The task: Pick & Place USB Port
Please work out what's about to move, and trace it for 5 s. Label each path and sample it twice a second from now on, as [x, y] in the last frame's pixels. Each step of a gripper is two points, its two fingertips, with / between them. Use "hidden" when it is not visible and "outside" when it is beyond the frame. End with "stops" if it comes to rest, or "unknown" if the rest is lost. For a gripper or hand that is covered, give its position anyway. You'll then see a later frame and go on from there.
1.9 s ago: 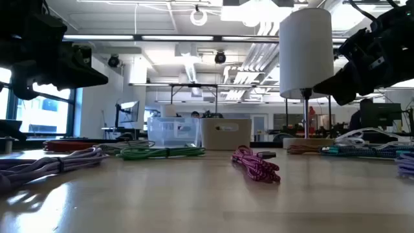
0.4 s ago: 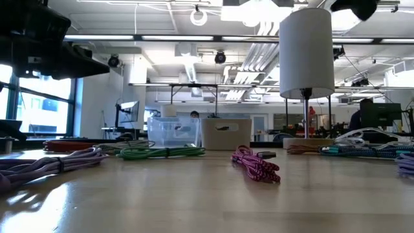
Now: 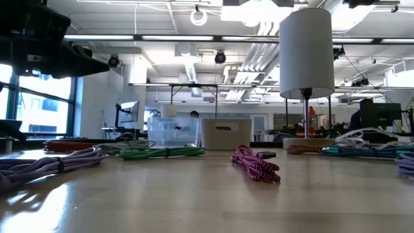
teal braided USB cable: [369, 151] [369, 151] [369, 151] [369, 151] [369, 151] [369, 151] [356, 130] [321, 62] hidden hidden hidden
robot's left gripper: [109, 68]/[108, 68] [109, 68]/[108, 68] [108, 71]/[108, 72] [110, 77]/[110, 77] [110, 77]/[110, 77] [110, 76]/[110, 76] [112, 23]/[112, 23] outside outside outside outside
robot's right gripper: [352, 10]/[352, 10] [369, 34]/[365, 44] [377, 95]/[374, 102] [381, 127]/[379, 131] [382, 146]/[380, 149] [384, 165]/[382, 164] [378, 157]/[378, 156] [304, 50]/[304, 51] outside outside outside

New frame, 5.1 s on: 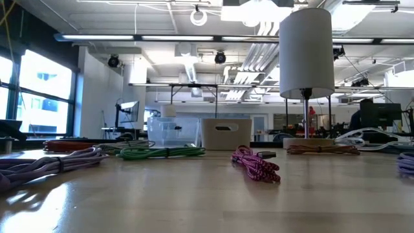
teal braided USB cable: hidden hidden hidden hidden hidden [157, 27] [170, 78] [173, 95] [173, 110] [172, 121] [171, 128]
robot's left gripper: outside outside outside outside outside [166, 23]/[167, 22] [179, 76]/[179, 75] [182, 102]/[183, 101] [178, 105]/[181, 103] [173, 108]/[179, 103] [180, 102]/[184, 98]

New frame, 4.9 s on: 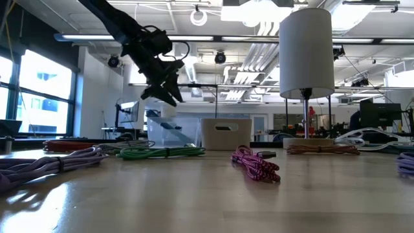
robot's left gripper: [176, 105]/[181, 101] [196, 77]/[196, 71] [179, 5]/outside outside outside outside outside outside outside outside outside
robot's right gripper: outside outside [319, 8]/[307, 16] outside/[338, 12] [320, 30]/[307, 37] [303, 54]/[296, 58] [331, 127]/[321, 122] [336, 140]/[325, 138] [336, 140]/[325, 139] [344, 152]/[332, 150] [344, 159]/[342, 159]

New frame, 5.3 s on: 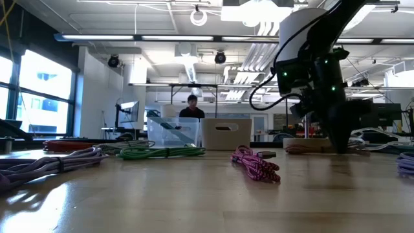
copper-pink USB cable: [327, 150] [281, 68] [240, 35] [228, 58] [229, 84] [233, 96] [228, 106] hidden hidden hidden hidden
robot's left gripper: outside outside outside [117, 3]/[117, 4] [114, 6]/[113, 6] [115, 6]/[114, 6] [112, 8]/[111, 8] [110, 10]/[108, 10] [103, 11]/[101, 11] [84, 7]/[80, 6] [87, 12]/[82, 12]
robot's right gripper: [342, 152]/[341, 152] [288, 74]/[288, 75] [235, 34]/[235, 36] [217, 71]/[218, 72] [235, 88]/[236, 88] [232, 95]/[233, 96] [228, 103]/[229, 104] [225, 102]/[231, 105] [192, 40]/[194, 48] outside outside

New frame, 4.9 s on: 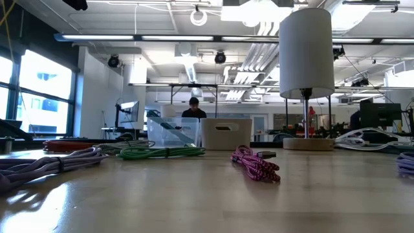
red USB cable: [76, 146] [76, 146] [76, 146] [76, 146] [76, 146] [76, 146] [76, 146] [75, 147] [74, 147] [84, 132] [132, 59]
robot's left gripper: [87, 10]/[83, 10] [86, 31]/[83, 30] [99, 41]/[87, 35] [105, 64]/[89, 62] [80, 90]/[71, 87] [89, 111]/[77, 110] [87, 131]/[73, 133] [86, 143]/[71, 147] [71, 155]/[67, 156] [73, 149]/[73, 149] [138, 54]/[138, 53]

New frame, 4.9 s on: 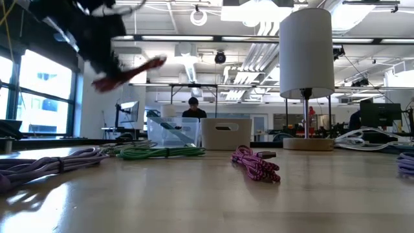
red USB cable: [128, 74] [146, 1] hidden hidden hidden hidden hidden hidden hidden [256, 1] [235, 22]
robot's left gripper: [125, 78]/[125, 77] outside outside outside outside outside outside outside outside outside outside
robot's right gripper: outside outside outside outside outside outside outside outside outside outside [221, 15]/[222, 16]

